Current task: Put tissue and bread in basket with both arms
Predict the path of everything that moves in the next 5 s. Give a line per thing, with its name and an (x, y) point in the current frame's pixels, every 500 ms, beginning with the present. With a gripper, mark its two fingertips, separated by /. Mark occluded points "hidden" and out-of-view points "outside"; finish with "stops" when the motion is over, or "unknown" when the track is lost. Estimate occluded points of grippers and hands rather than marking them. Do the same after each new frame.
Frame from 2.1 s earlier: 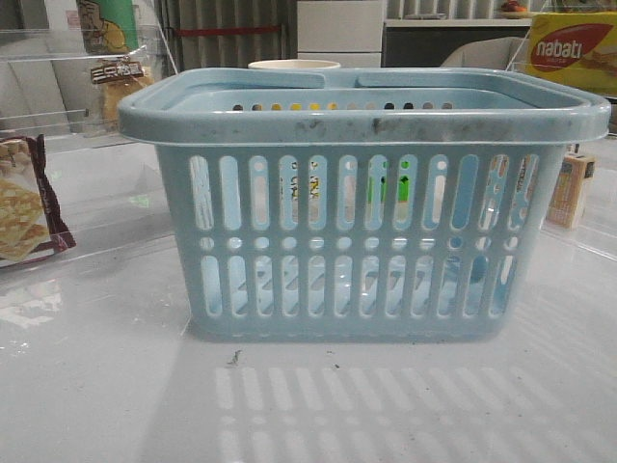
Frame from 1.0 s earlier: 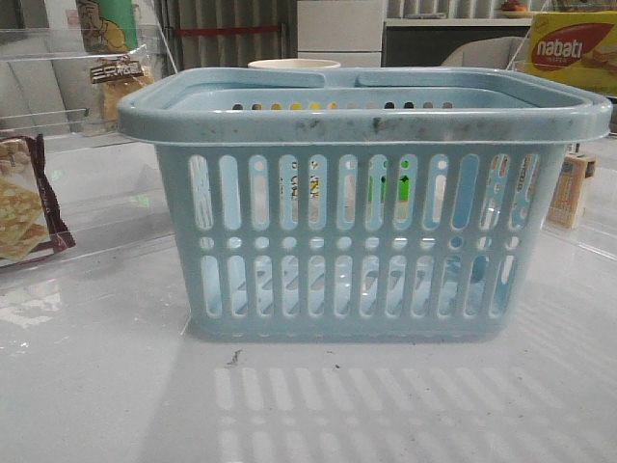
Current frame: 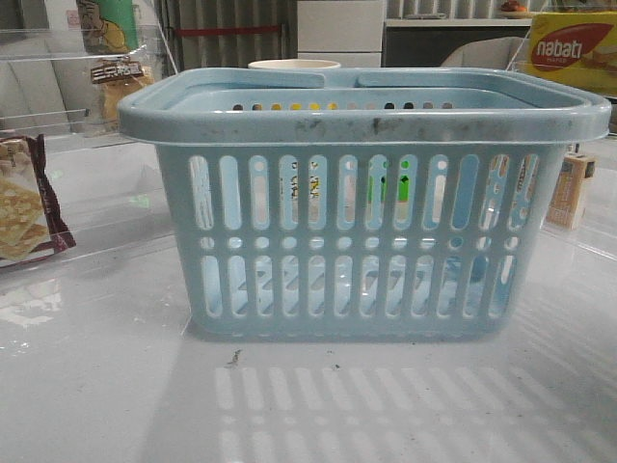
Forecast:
black tissue pack: hidden hidden hidden hidden (577, 2) (520, 102) (429, 266) (409, 281) stops
robot's left gripper: outside outside outside outside outside outside outside outside outside/(5, 55) (58, 53)/(115, 53) (92, 73)/(142, 74)
robot's right gripper: outside outside outside outside outside (471, 40)/(500, 43) (447, 27)/(501, 31) outside outside stops

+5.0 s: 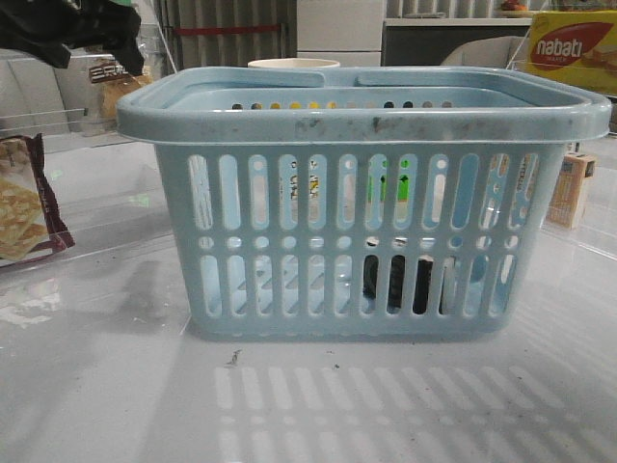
bread in clear wrapper: (120, 91) (117, 88) hidden hidden (289, 29) (277, 169) (284, 243) stops
robot's left gripper: (92, 73)/(142, 74) (100, 92)/(142, 93) (109, 89)/(125, 89) outside outside (302, 65)/(339, 69) outside outside outside outside outside

